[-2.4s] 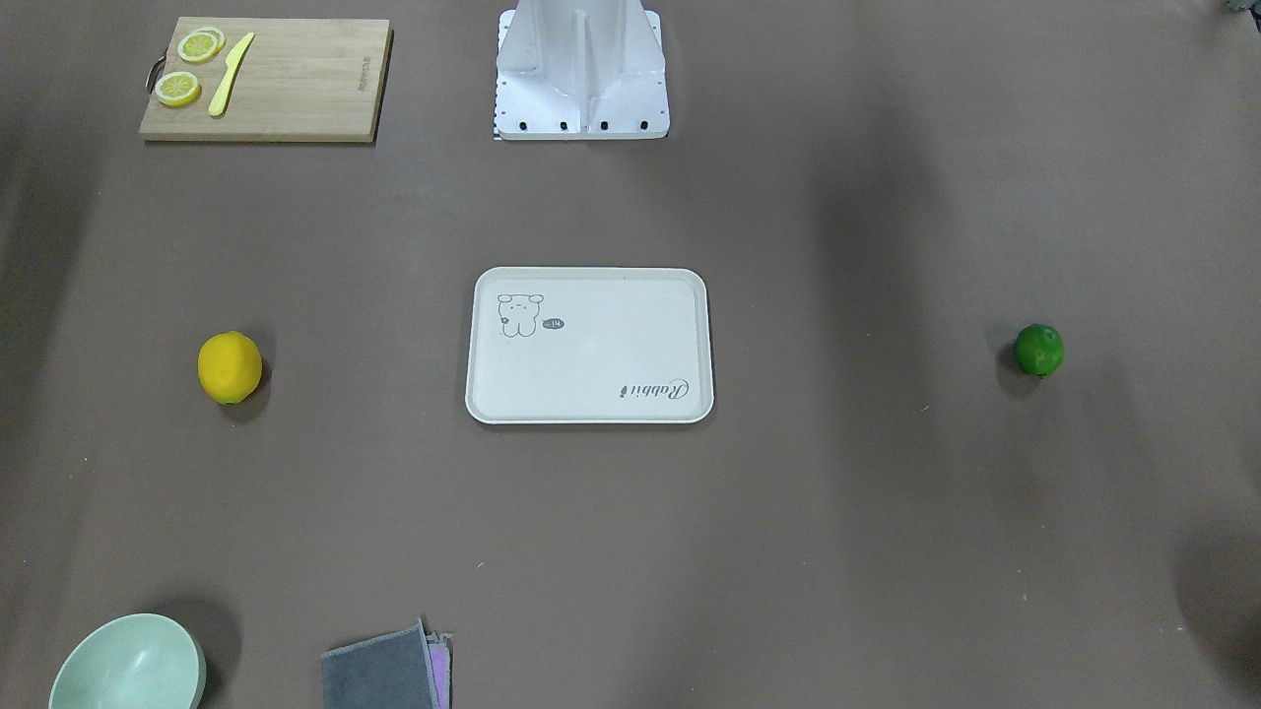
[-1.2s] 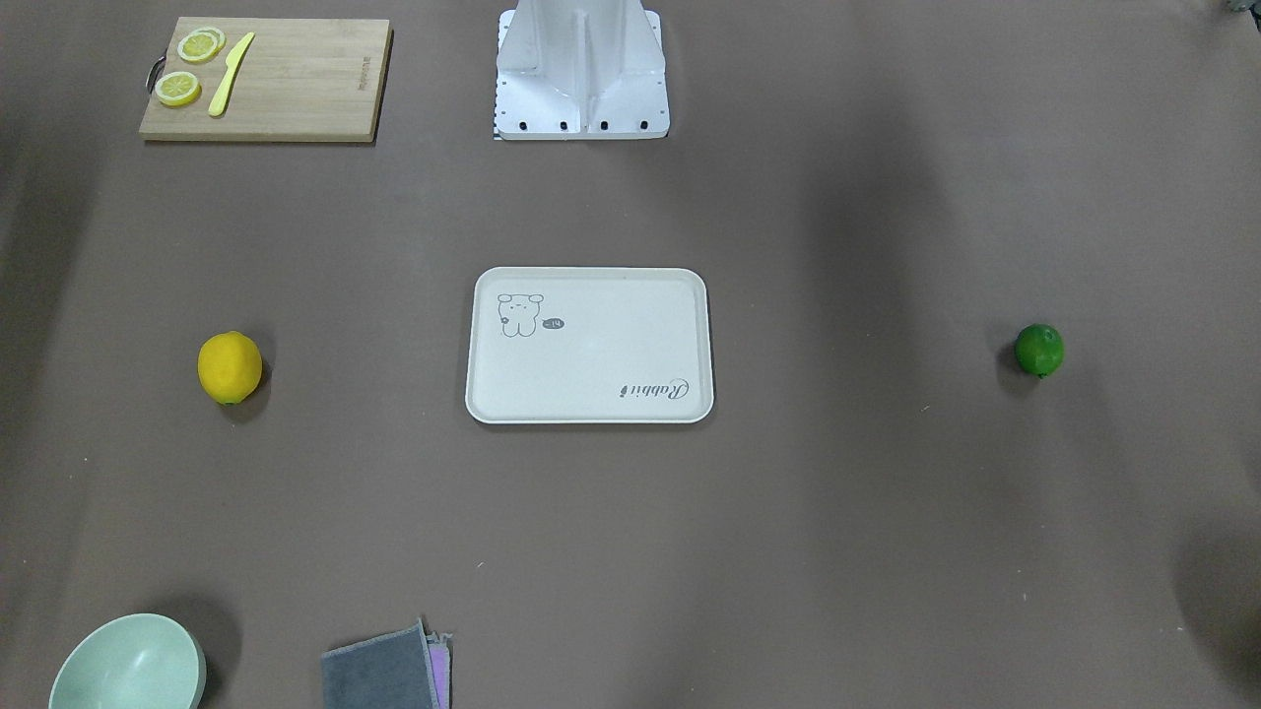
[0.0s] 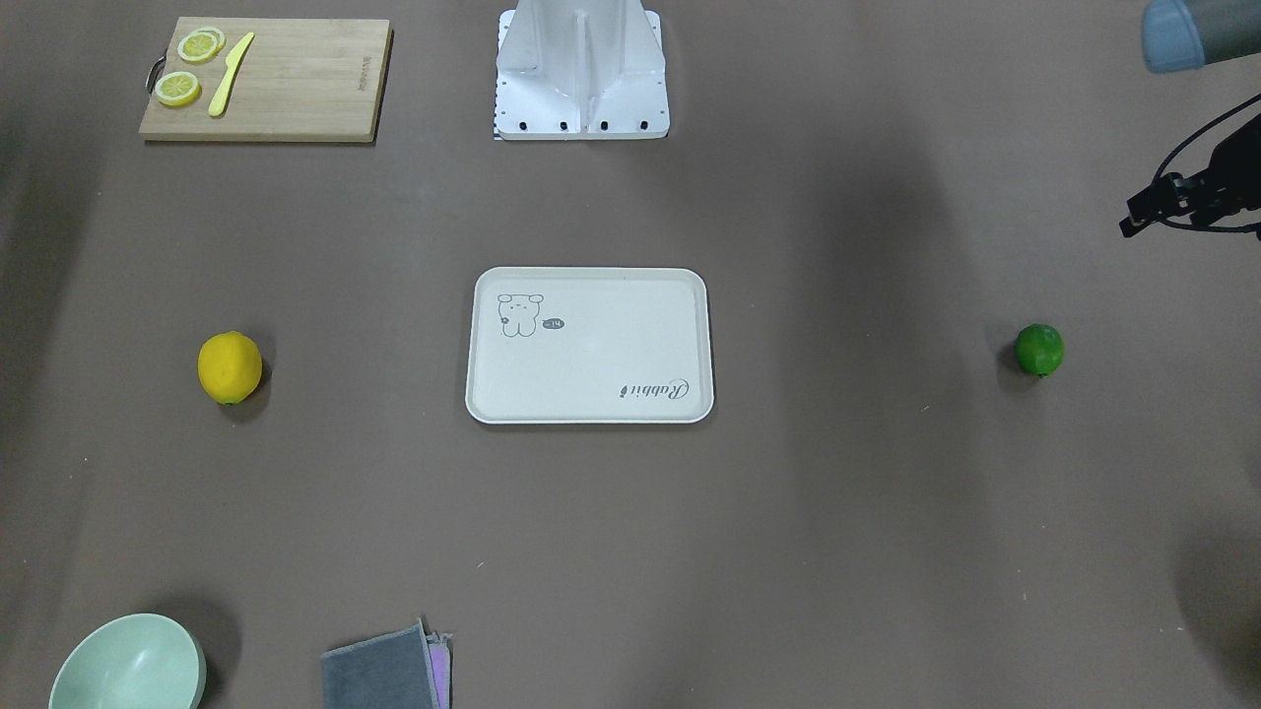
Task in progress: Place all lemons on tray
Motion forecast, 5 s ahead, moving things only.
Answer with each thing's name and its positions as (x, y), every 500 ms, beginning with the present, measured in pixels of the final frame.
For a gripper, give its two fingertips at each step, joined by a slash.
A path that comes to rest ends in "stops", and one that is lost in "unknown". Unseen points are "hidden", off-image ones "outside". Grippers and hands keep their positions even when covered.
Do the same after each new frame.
yellow lemon: (228, 366) (228, 366) (228, 366) (228, 366) (228, 366) (228, 366) (228, 366) (229, 367) (231, 372) (280, 375) (417, 376)
green lime: (1038, 351) (1038, 351) (1038, 351) (1038, 351) (1038, 349) (1038, 342) (1037, 336) (1039, 333) (1051, 341) (1015, 340) (891, 321)
robot's left gripper: (1166, 232)/(1101, 239) (1114, 268)/(1053, 277) (1096, 330)/(1035, 337) (1087, 340)/(1026, 344) (1069, 333)/(1012, 336) (1051, 336)/(1011, 337) (1040, 324)/(1009, 325) (1064, 324)/(1028, 325) (1081, 328)/(1040, 331) (1051, 318)/(1005, 322) (919, 294)/(874, 302)
robot's right gripper: outside outside outside (154, 337)/(77, 341) (222, 336)/(144, 344) (241, 349)/(166, 359) (252, 360)/(179, 371) (258, 362)/(186, 373) (254, 364)/(203, 372) (287, 375)/(236, 382) (437, 384)/(385, 390)

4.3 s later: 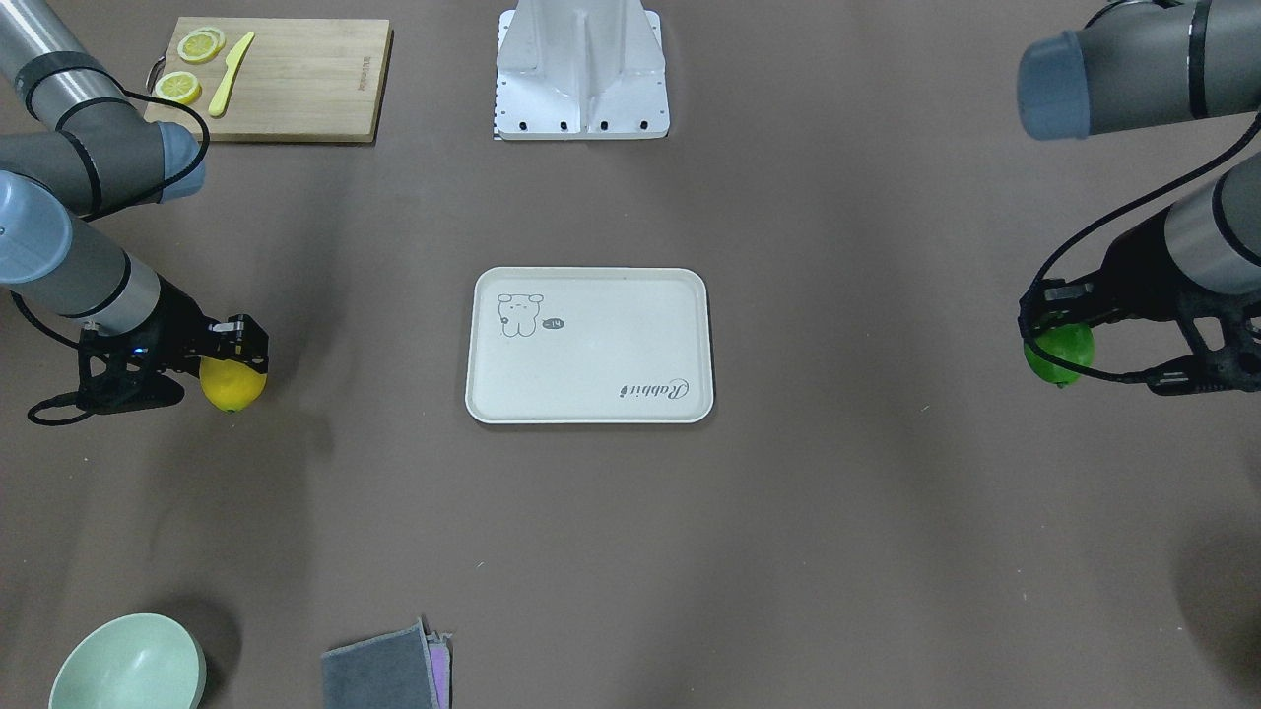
yellow lemon: (233, 374) (369, 375) (492, 375) (507, 369) (521, 362) stops
green lime: (1058, 347) (934, 328) (818, 312) (769, 320) (719, 328) (684, 341) (661, 350) (651, 353) stops
robot's left gripper: (1067, 324)/(1023, 327) (982, 304)/(935, 311) (826, 287)/(783, 293) (759, 289)/(719, 296) (729, 307)/(691, 314) (698, 324)/(662, 331) (671, 331)/(637, 338) (662, 336)/(627, 344) (678, 325)/(614, 338) (756, 324)/(685, 336) (950, 338)/(873, 343)
robot's right gripper: (263, 369)/(212, 377) (373, 384)/(322, 391) (526, 366)/(477, 373) (552, 349)/(505, 355) (563, 342)/(499, 350) (513, 361)/(441, 366) (330, 383)/(251, 381) (66, 362)/outside outside outside outside

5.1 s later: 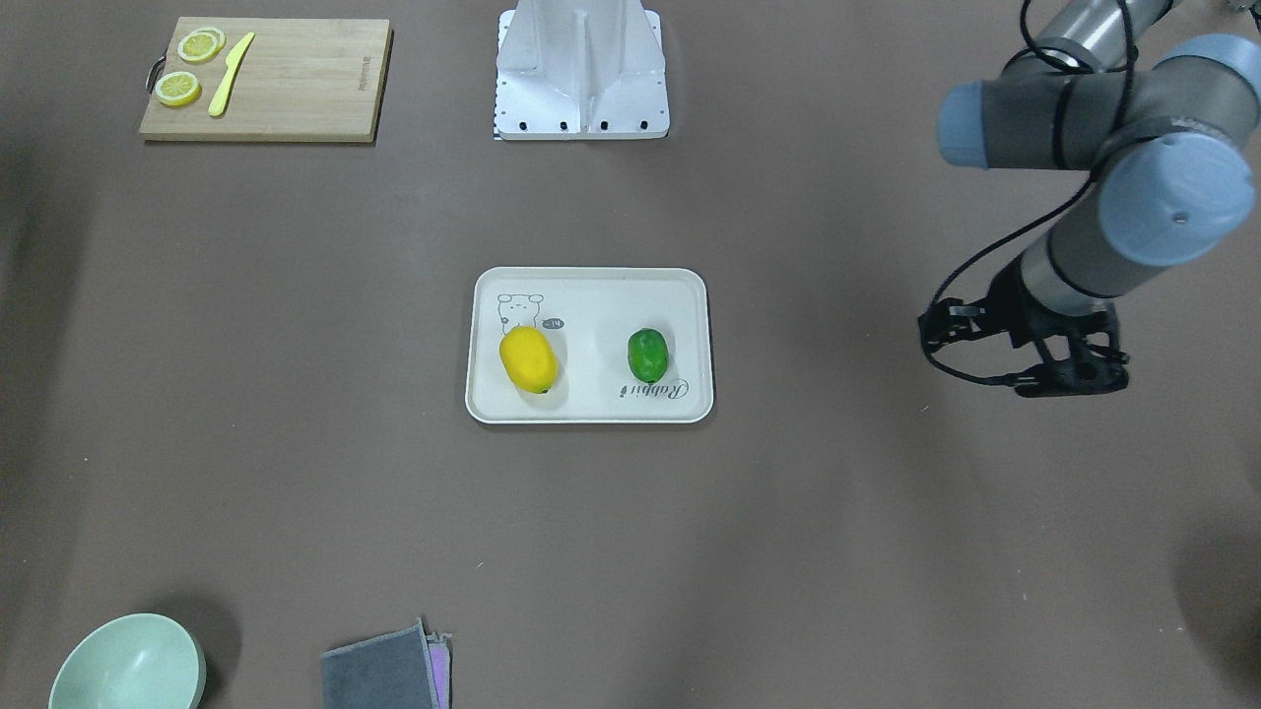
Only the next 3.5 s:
robot's left gripper: (1006, 341)/(929, 344) (1190, 335)/(1112, 333) outside/(1213, 293) outside/(1251, 226) outside/(1259, 182) outside stops

